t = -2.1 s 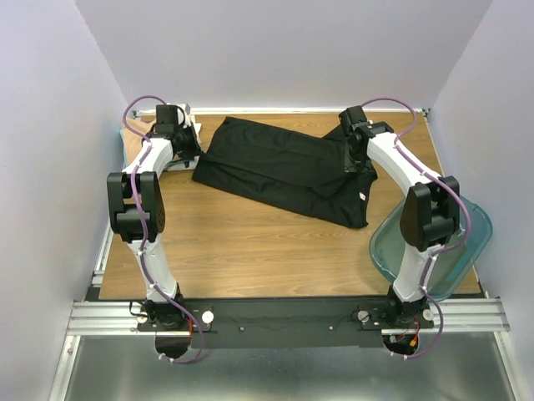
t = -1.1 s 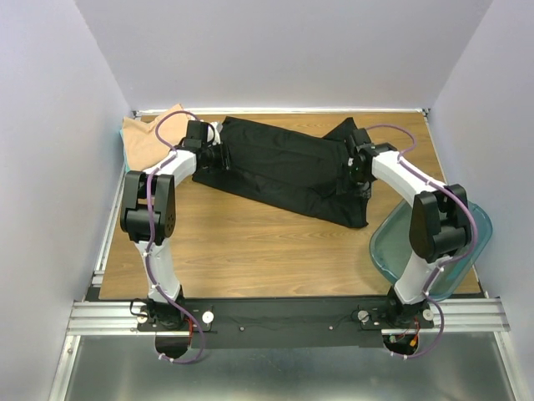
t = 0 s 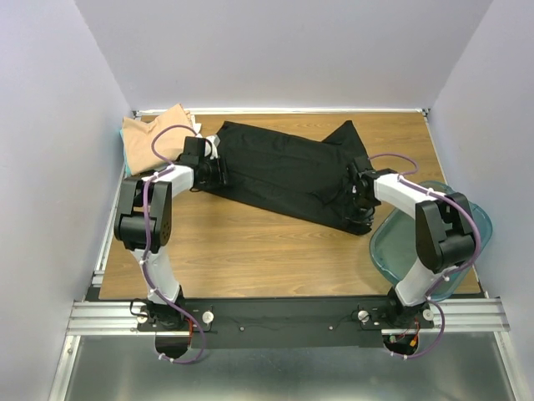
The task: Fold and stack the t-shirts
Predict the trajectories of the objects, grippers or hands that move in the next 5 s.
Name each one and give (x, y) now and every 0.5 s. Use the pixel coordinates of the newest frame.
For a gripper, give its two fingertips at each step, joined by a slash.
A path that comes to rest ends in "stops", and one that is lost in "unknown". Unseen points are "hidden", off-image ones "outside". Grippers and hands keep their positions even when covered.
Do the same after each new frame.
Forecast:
black t-shirt: (289, 175) (286, 184) (286, 184) (285, 183) (285, 181) (285, 180) (285, 180) (285, 181) (284, 189) (281, 206) (275, 212)
robot's left gripper: (222, 184)/(232, 183) (218, 199)/(228, 197) (232, 189)/(242, 188) (232, 195)/(242, 194) (231, 203)/(241, 202) (231, 204)/(241, 202) (230, 203)/(240, 202) (228, 196)/(238, 195) (226, 202)/(236, 201) (220, 227)/(228, 225) (224, 197)/(232, 195)
robot's right gripper: (346, 228)/(357, 230) (340, 226)/(350, 228) (326, 209)/(334, 211) (320, 210)/(326, 211) (318, 195)/(319, 195) (310, 180)/(312, 180) (303, 175)/(321, 177) (318, 206)/(339, 209) (327, 222)/(347, 226) (325, 239)/(346, 243) (318, 218)/(339, 223)

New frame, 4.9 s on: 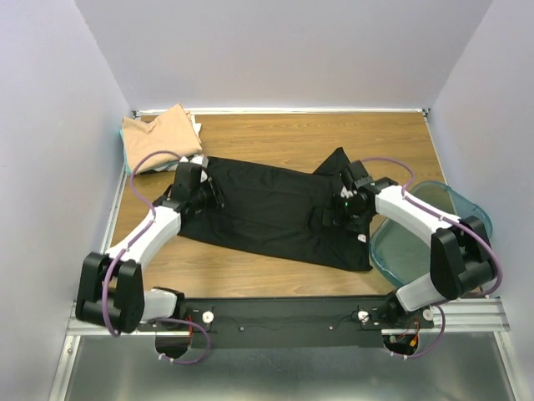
black t-shirt: (275, 211) (275, 212) (277, 222) (275, 232) stops
robot's left gripper: (221, 206)/(230, 203) (227, 203)/(236, 201) (225, 218)/(232, 215) (216, 224)/(225, 221) (204, 183)/(212, 180) (203, 183)/(211, 180) (202, 186)/(210, 183) (198, 186)/(207, 184) (195, 176)/(203, 173) (196, 178)/(201, 176) (203, 178)/(203, 178)
robot's right gripper: (321, 230)/(342, 235) (314, 215)/(335, 219) (316, 231)/(337, 235) (312, 237)/(334, 240) (315, 182)/(334, 185) (323, 170)/(337, 172) (322, 170)/(332, 172) (325, 171)/(325, 171) (327, 176)/(327, 176) stops

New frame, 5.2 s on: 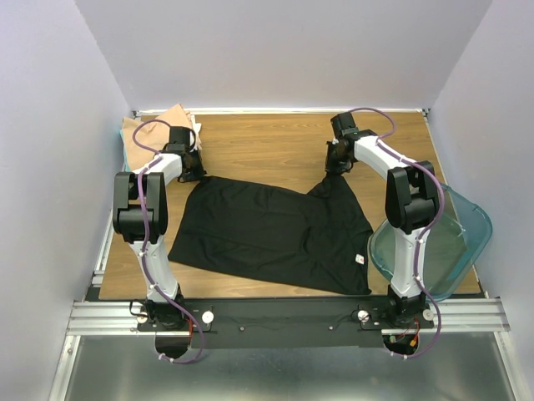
black t-shirt: (275, 233) (275, 214) (274, 212) (273, 215) (272, 222) stops
robot's left gripper: (204, 177)/(204, 177) (206, 157)/(206, 157) (201, 159)/(201, 159) (195, 162)/(195, 162) (192, 180)/(192, 180) (181, 196)/(189, 193) (185, 184)/(194, 182) (214, 186)/(223, 184) (215, 194)/(223, 192) (211, 194)/(219, 191) (203, 194)/(210, 191)
robot's right gripper: (327, 176)/(327, 176) (331, 150)/(331, 150) (336, 155)/(336, 155) (341, 184)/(341, 184) (342, 213)/(342, 213) (334, 232)/(343, 236) (332, 223)/(342, 227) (342, 212)/(353, 215) (347, 198)/(358, 201) (351, 200)/(351, 200) (355, 201)/(355, 201)

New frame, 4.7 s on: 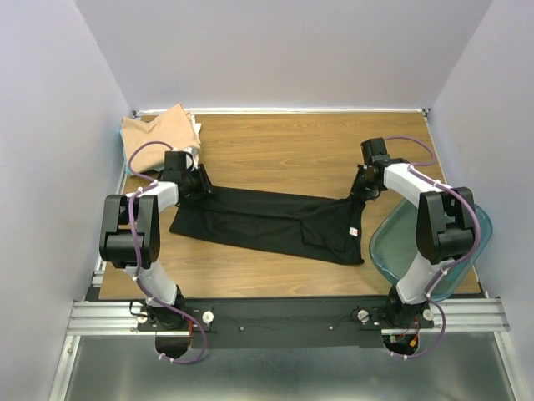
robot's left gripper: (207, 194)/(214, 191) (203, 194)/(210, 191) (203, 194)/(210, 191) (202, 195)/(209, 193) (202, 196)/(209, 193) (200, 198)/(207, 195) stops
robot's right gripper: (354, 200)/(354, 200) (356, 200)/(356, 200) (359, 200)/(362, 202) (350, 196)/(361, 202) (350, 201)/(352, 201) (352, 203)/(352, 203) (353, 206)/(353, 206) (350, 209)/(357, 213) (352, 191)/(361, 197) (354, 200)/(356, 200) (355, 188)/(355, 188)

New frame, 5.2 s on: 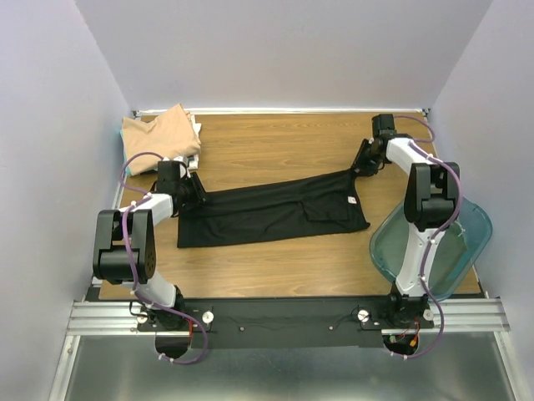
robot's right gripper: (350, 171)/(357, 175) (321, 172)/(332, 174) (307, 214)/(315, 214) (307, 219)/(316, 218) (311, 220)/(313, 220) (313, 216)/(313, 216) (314, 220)/(314, 220) (309, 224)/(313, 224) (331, 210)/(343, 211) (343, 219)/(354, 221) (344, 216)/(352, 218)

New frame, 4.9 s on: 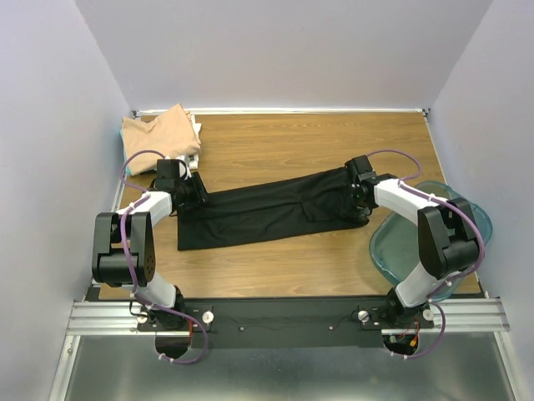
black t-shirt: (272, 210) (272, 210) (272, 210) (272, 210) (272, 210) (272, 210) (272, 209) (277, 199) (280, 197) stops
robot's left gripper: (201, 203)/(211, 199) (201, 203)/(211, 199) (201, 203)/(211, 200) (201, 204)/(212, 201) (202, 203)/(212, 199) (200, 197)/(211, 194) (204, 207)/(214, 204) (227, 224)/(237, 223) (233, 231)/(242, 229) (242, 224)/(252, 222) (247, 236)/(256, 236)
robot's right gripper: (344, 217)/(352, 219) (343, 210)/(350, 211) (345, 211)/(345, 211) (346, 212)/(346, 212) (345, 222)/(345, 222) (334, 198)/(349, 202) (321, 196)/(335, 199) (312, 160)/(326, 164) (307, 142)/(319, 147) (313, 151)/(327, 155) (312, 168)/(325, 172)

